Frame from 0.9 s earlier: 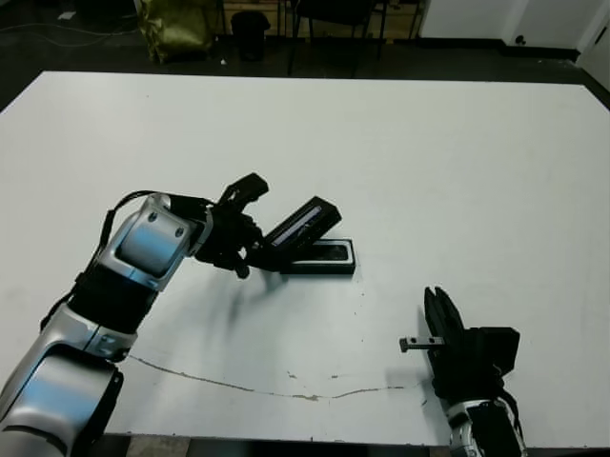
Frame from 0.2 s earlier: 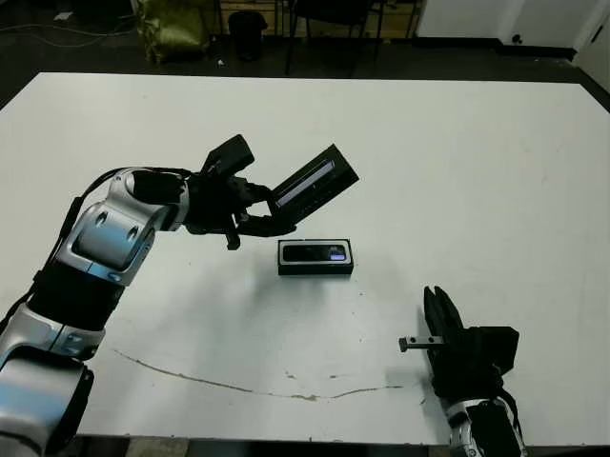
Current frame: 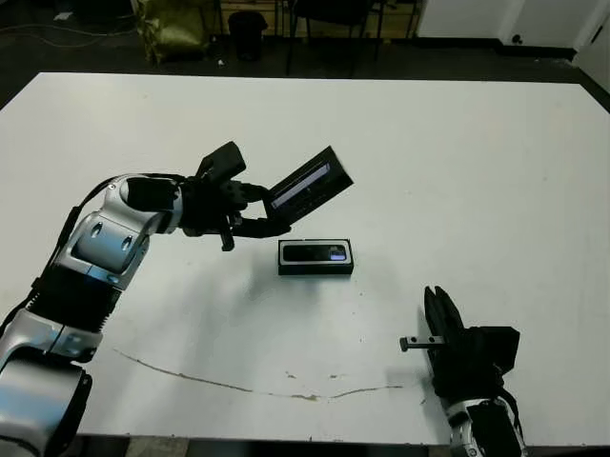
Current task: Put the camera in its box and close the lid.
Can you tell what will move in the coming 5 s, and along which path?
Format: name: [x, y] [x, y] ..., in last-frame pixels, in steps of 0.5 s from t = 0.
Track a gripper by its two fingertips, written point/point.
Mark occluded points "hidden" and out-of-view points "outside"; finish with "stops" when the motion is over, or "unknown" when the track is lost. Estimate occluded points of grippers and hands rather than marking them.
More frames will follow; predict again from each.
black box lid: [308, 188] [299, 207] [290, 226] [285, 241] [292, 240] [299, 240] [307, 238] [316, 243] [321, 250] [326, 256] [322, 257]
left gripper: [291, 228]/[278, 200] [280, 244]/[271, 215] [270, 260]/[264, 229] [263, 272]/[260, 241] [270, 273]/[266, 241] [278, 273]/[273, 242] [283, 270]/[280, 238] [291, 271]/[289, 239] [296, 273]/[294, 242] [302, 275]/[300, 241] [323, 291]/[320, 231]

